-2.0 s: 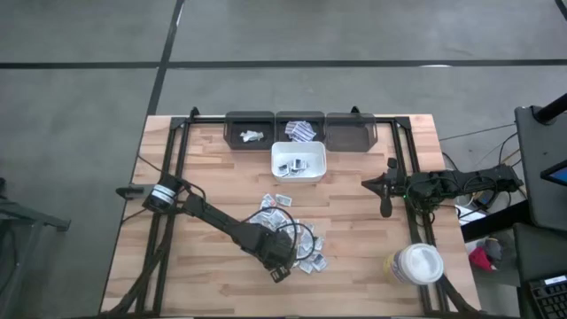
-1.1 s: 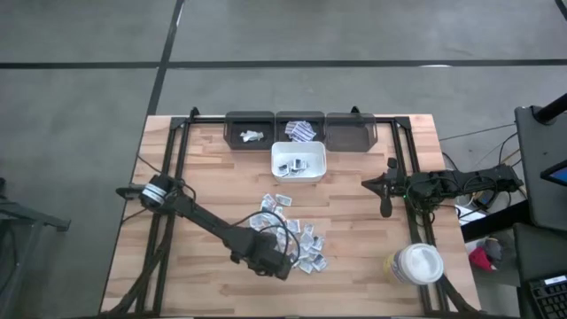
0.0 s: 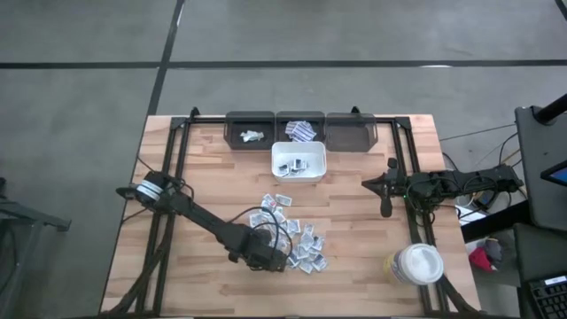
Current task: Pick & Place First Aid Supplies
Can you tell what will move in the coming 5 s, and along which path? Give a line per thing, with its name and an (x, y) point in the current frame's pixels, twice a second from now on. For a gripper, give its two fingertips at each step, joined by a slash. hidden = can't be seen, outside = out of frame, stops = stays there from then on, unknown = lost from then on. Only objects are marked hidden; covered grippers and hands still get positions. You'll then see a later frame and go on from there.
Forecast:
robot's left gripper: (266, 266)/(271, 267) (258, 263)/(258, 263) (265, 264)/(265, 264) (279, 264)/(279, 264) (287, 257)/(287, 257) (288, 267)/(291, 272) (292, 261)/(299, 265) (290, 270)/(298, 272) (282, 280)/(288, 281) (283, 275)/(284, 275) (283, 269)/(283, 269)

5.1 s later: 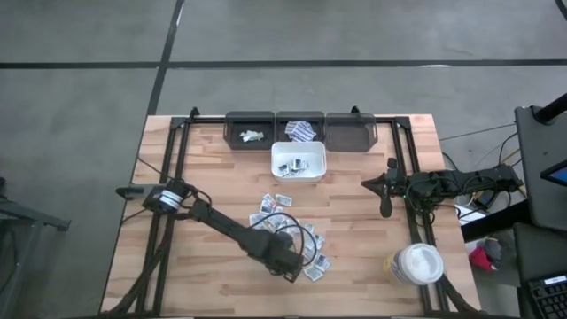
robot's left gripper: (283, 265)/(283, 265) (287, 266)/(287, 266) (289, 264)/(290, 265) (288, 261)/(295, 266) (288, 262)/(289, 263) (286, 262)/(286, 262) (320, 223)/(320, 223) (307, 163)/(307, 163) (299, 166)/(299, 166) (298, 164)/(299, 168) (300, 178)/(303, 185)

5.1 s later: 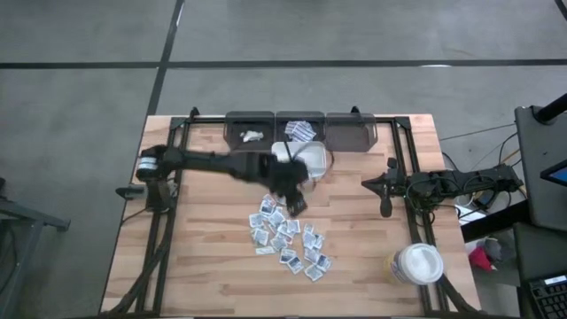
robot's left gripper: (300, 189)/(303, 196) (261, 217)/(267, 222) (254, 218)/(261, 221) (250, 211)/(258, 213) (251, 217)/(257, 218) (252, 217)/(254, 217) (250, 212)/(253, 213) (249, 212)/(253, 214) (248, 216)/(251, 217) (256, 226)/(256, 226) (254, 214)/(254, 214)

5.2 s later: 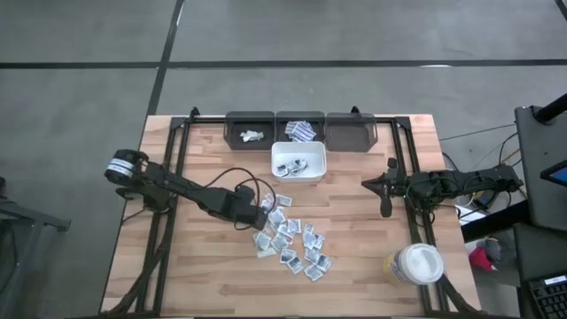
robot's left gripper: (254, 212)/(254, 212) (288, 204)/(288, 204) (287, 153)/(287, 153) (296, 152)/(296, 152) (299, 157)/(299, 157) (301, 151)/(305, 157) (286, 188)/(292, 193) (269, 201)/(276, 205) (262, 206)/(269, 209) stops

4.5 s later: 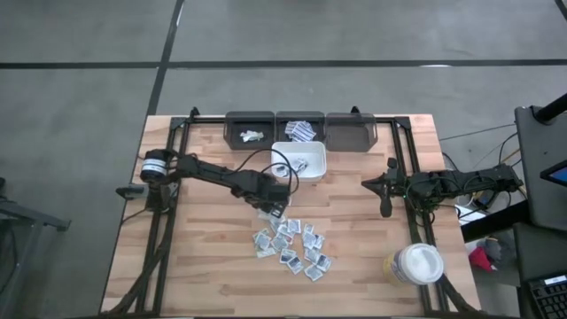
robot's left gripper: (264, 200)/(270, 204) (262, 203)/(267, 205) (264, 202)/(264, 202) (264, 194)/(264, 194) (256, 207)/(256, 207) (259, 206)/(260, 207) (262, 202)/(265, 204) (264, 200)/(266, 201) (267, 198)/(267, 198) (268, 203)/(268, 203) (292, 181)/(292, 181)

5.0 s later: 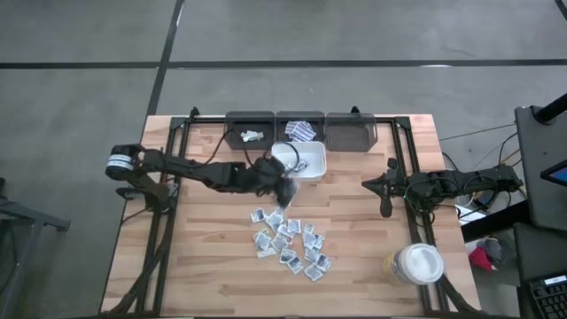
robot's left gripper: (292, 181)/(292, 181) (293, 146)/(293, 146) (297, 154)/(297, 154) (295, 154)/(299, 156) (274, 188)/(280, 193) (258, 208)/(262, 213) (254, 213)/(259, 219) (254, 212)/(258, 218) (255, 215)/(256, 216) (250, 214)/(250, 214) (251, 212)/(252, 213)

